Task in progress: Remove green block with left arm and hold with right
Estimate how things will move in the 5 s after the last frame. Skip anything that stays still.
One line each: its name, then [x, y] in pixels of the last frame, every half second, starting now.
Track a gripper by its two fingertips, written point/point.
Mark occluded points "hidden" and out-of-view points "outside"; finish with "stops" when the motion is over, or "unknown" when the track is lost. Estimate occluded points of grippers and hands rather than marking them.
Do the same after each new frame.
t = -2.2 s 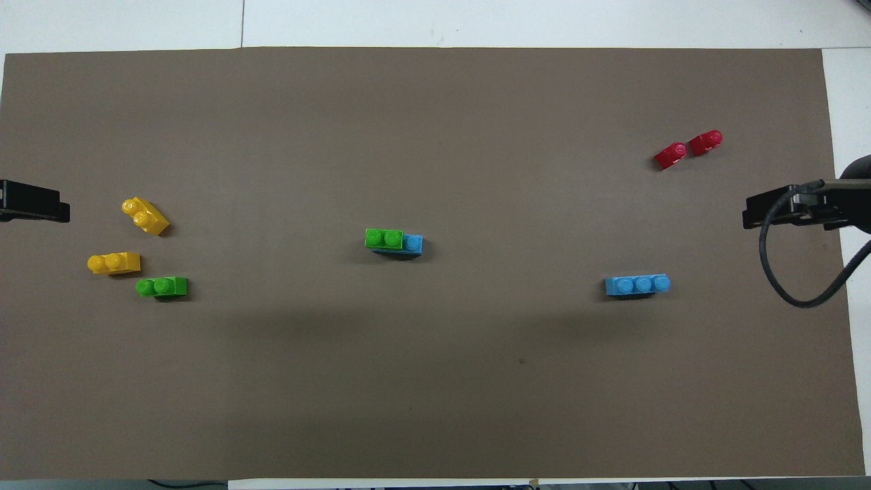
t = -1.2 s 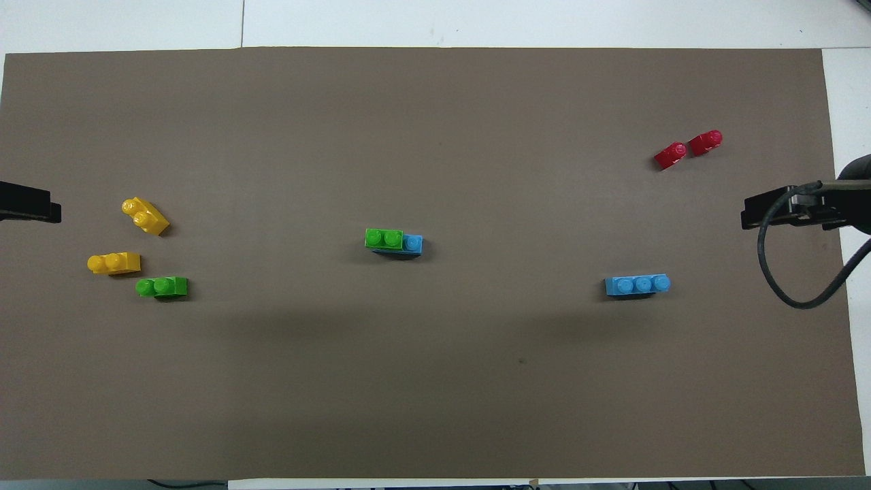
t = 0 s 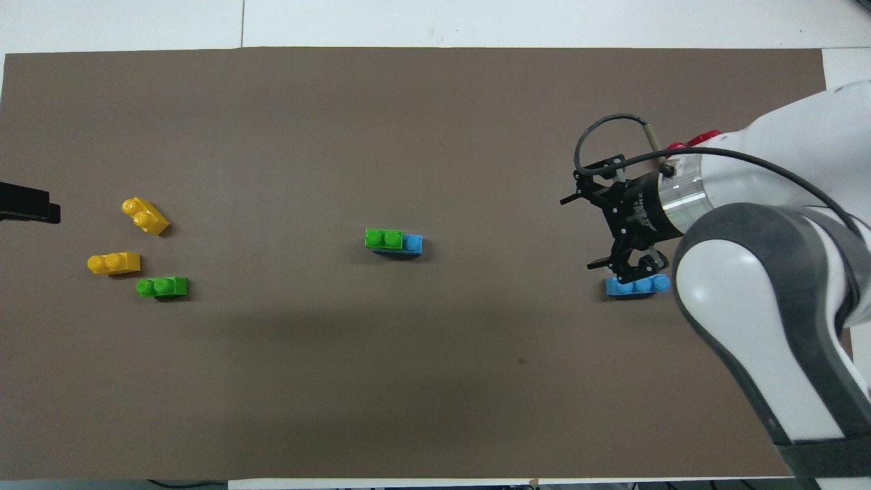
robot's left gripper: [49, 213]/outside [51, 214]/outside [51, 214]/outside [55, 214]/outside [97, 204]/[27, 240] [157, 206]/[109, 264] [215, 212]/[189, 277] [271, 221]/[261, 284] [320, 212]/[319, 270] [342, 208]/[344, 263] [360, 218]/[364, 271]
robot's right gripper: [590, 261]/[565, 203] [528, 270]/[513, 215] [485, 265]/[479, 211] [454, 271]/[452, 224] [428, 274]/[429, 228] [423, 274]/[426, 230] [421, 271]/[425, 228] [413, 270]/[417, 227] [413, 265]/[415, 234] [412, 257]/[414, 240] [413, 257]/[413, 240]

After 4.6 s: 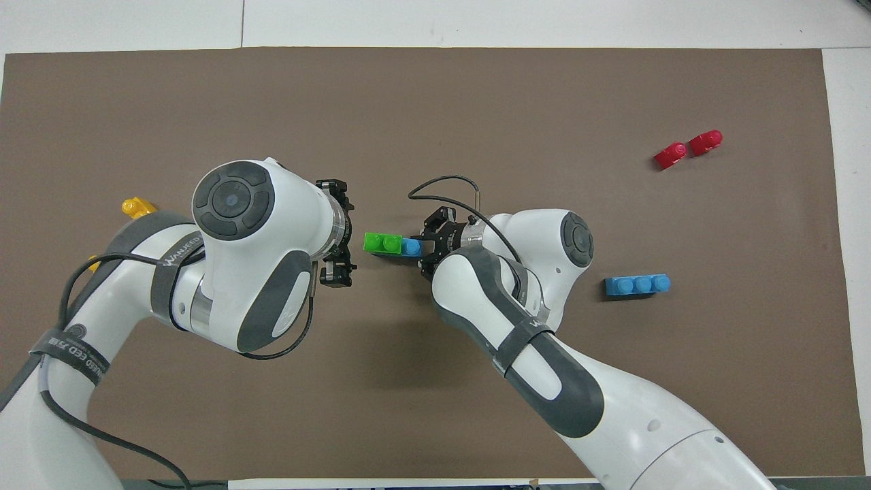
green block: [382, 244] [383, 244] [384, 242] [385, 241] [385, 240] [371, 237] [339, 232] [308, 226] [260, 226] [207, 230] [187, 241]
blue block: [396, 248] [396, 248] [397, 246] [397, 245] [397, 245] [402, 241] [411, 232] [420, 222] [499, 211] [602, 203] [622, 216]
robot's left gripper: [346, 209]/[349, 263] [363, 220]/[368, 272] [372, 219]/[378, 269] [372, 219]/[378, 269] [376, 229]/[379, 251] [375, 231]/[376, 249] [343, 217]/[345, 237] [303, 214]/[303, 236] [250, 207]/[245, 228] [202, 216]/[192, 234] [183, 226]/[172, 243]
robot's right gripper: [413, 257]/[414, 240] [413, 257]/[413, 240] [413, 254]/[414, 237] [414, 254]/[414, 236] [414, 254]/[414, 236] [413, 253]/[413, 236] [410, 254]/[410, 236] [420, 244]/[421, 227] [542, 196]/[540, 177] [618, 211]/[615, 193] [637, 224]/[636, 207]

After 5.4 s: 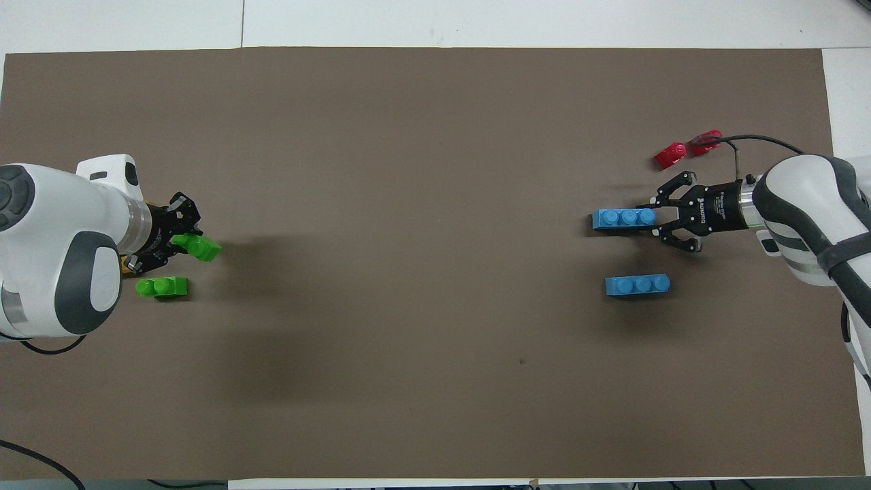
robot's left gripper: [193, 230]/[181, 245] [199, 229]/[187, 243] [206, 229]/[194, 243] [206, 228]/[194, 242] [211, 221]/[186, 248] [195, 201]/[157, 236] [145, 174]/[93, 206] [113, 189]/[47, 218] [80, 208]/[1, 231] [53, 241]/outside [40, 272]/outside
robot's right gripper: [638, 226]/[636, 209] [639, 232]/[637, 210] [655, 237]/[651, 188] [735, 213]/[718, 159] [800, 203]/[749, 165] [830, 220]/[756, 211] [816, 221]/[738, 223] [813, 224]/[736, 226] [817, 229]/[739, 227] [830, 228]/[752, 222] [829, 227]/[752, 221]

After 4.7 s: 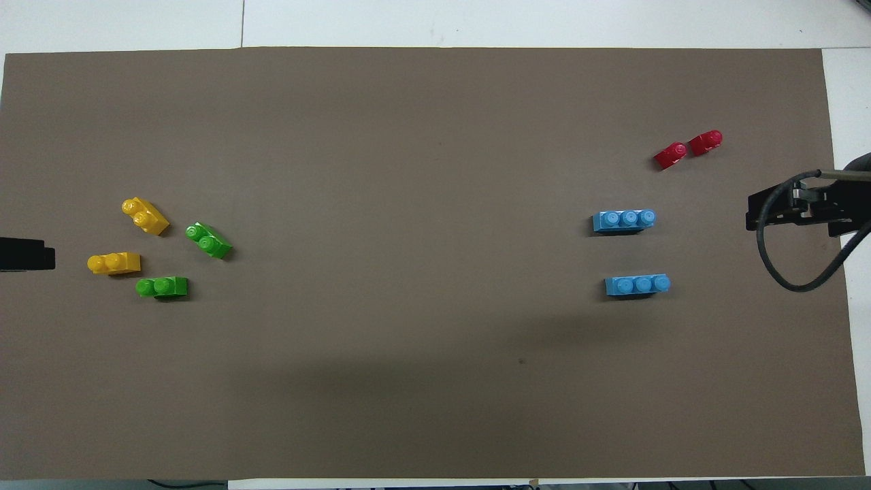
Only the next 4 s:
robot's left gripper: [42, 257]/outside [34, 280]/outside [47, 280]/outside [63, 271]/outside [64, 271]/outside [68, 270]/outside [90, 250]/[9, 250] [92, 230]/[13, 231] [89, 231]/[10, 232]

